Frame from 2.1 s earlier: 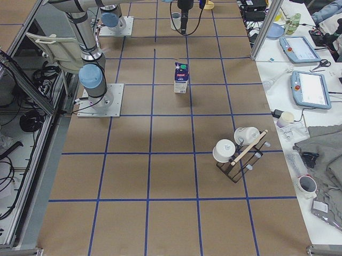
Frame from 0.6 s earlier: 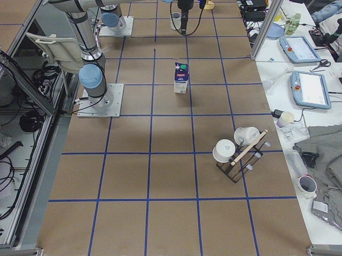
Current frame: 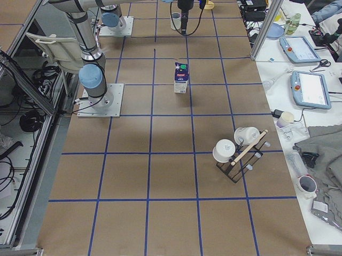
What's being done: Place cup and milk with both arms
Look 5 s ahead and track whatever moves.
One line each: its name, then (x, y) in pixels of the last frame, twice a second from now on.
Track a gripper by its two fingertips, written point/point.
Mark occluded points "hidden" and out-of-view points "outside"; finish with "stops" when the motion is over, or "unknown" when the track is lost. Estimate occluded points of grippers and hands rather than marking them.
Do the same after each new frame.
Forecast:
left gripper: (183, 35)/(183, 29) (183, 35)/(183, 29) (183, 35)/(183, 29) (183, 35)/(183, 29) (183, 35)/(183, 29) (183, 36)/(183, 30) (184, 42)/(184, 36) (184, 48)/(185, 42) (184, 54)/(185, 48) (184, 61)/(184, 54) (184, 67)/(184, 61)

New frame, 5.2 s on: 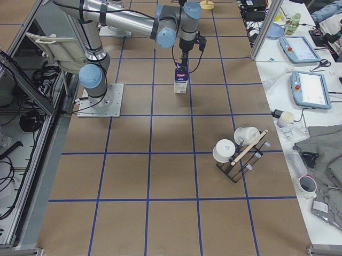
blue and white milk carton: (182, 78) (182, 78) (182, 78) (182, 78) (182, 78) (182, 78) (182, 78) (182, 78) (183, 77) (188, 69) (194, 57)
left gripper: (184, 70)/(184, 63) (184, 68)/(185, 61) (185, 63)/(185, 56) (184, 53)/(185, 46) (184, 43)/(184, 36) (184, 41)/(184, 35) (183, 61)/(183, 54) (181, 69)/(182, 62) (182, 67)/(183, 62) (187, 57)/(187, 54) (193, 46)/(193, 43)
right gripper: (175, 15)/(177, 17) (183, 23)/(185, 24) (189, 30)/(191, 31) (191, 36)/(194, 38) (194, 42)/(196, 45) (193, 43)/(198, 46) (199, 27)/(205, 32) (199, 9)/(204, 14) outside outside outside

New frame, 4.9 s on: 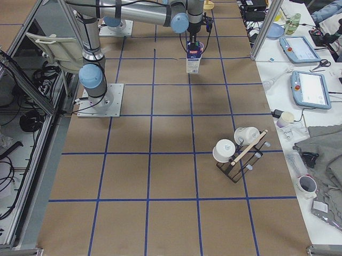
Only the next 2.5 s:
left gripper: (192, 46)/(193, 43) (195, 46)/(195, 42) (197, 45)/(197, 41) (199, 45)/(199, 41) (194, 41)/(194, 36) (189, 37)/(189, 30)

